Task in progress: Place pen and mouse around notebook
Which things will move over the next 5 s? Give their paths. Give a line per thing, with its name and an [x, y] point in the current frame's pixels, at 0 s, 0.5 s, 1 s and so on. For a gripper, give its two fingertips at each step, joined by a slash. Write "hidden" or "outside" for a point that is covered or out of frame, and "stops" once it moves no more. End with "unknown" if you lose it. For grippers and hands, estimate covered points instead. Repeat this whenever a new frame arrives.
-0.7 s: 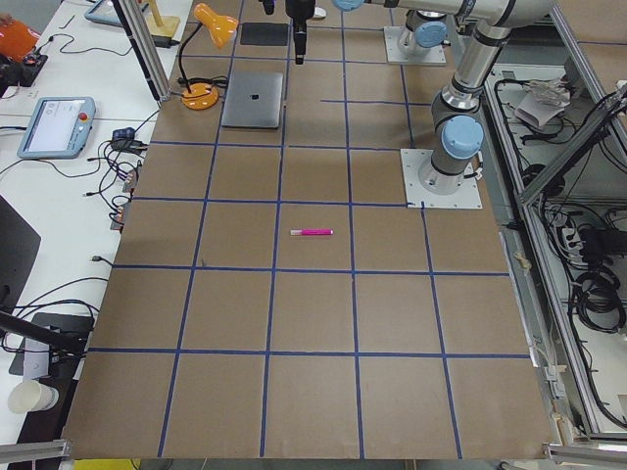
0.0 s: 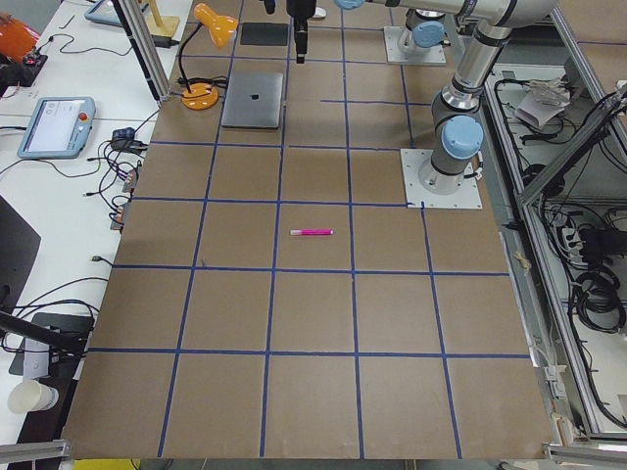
pink pen: [312, 232] [312, 232] [312, 232] [312, 232] [312, 232] [312, 232] [312, 232] [309, 218] [305, 198] [304, 172] [307, 141]
white computer mouse: [313, 13] [313, 13] [313, 13] [313, 13] [313, 13] [313, 13] [313, 13] [308, 9] [301, 3] [292, 4] [281, 15]
right gripper: [300, 64]/[301, 60] [302, 100]/[303, 95] [305, 136]/[305, 131] [313, 189]/[313, 183] [319, 233]/[319, 226] [318, 235]/[318, 228] [318, 237]/[318, 230] [315, 222]/[314, 215] [312, 200]/[310, 194] [310, 173]/[308, 169] [312, 140]/[308, 137]
left gripper: outside outside outside outside outside outside [315, 17]/[315, 10] [310, 13]/[310, 7] [303, 7]/[302, 2] [294, 8]/[293, 4] [284, 18]/[283, 13]

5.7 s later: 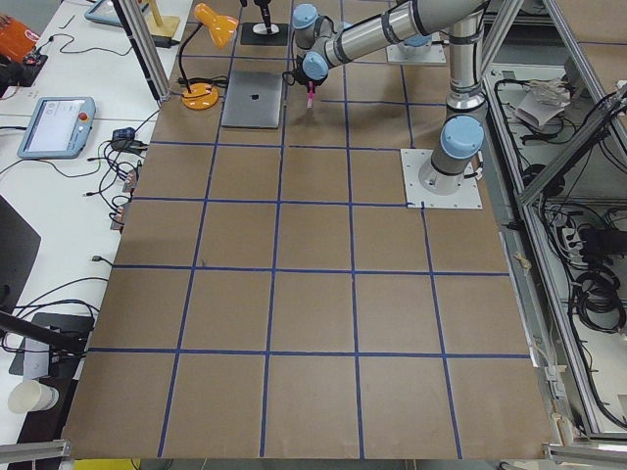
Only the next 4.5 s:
right gripper: [313, 92]/[308, 92] [317, 94]/[310, 93] [320, 95]/[312, 94] [320, 90]/[313, 88] [316, 77]/[313, 73] [313, 72]/[312, 67] [310, 70]/[310, 66] stops

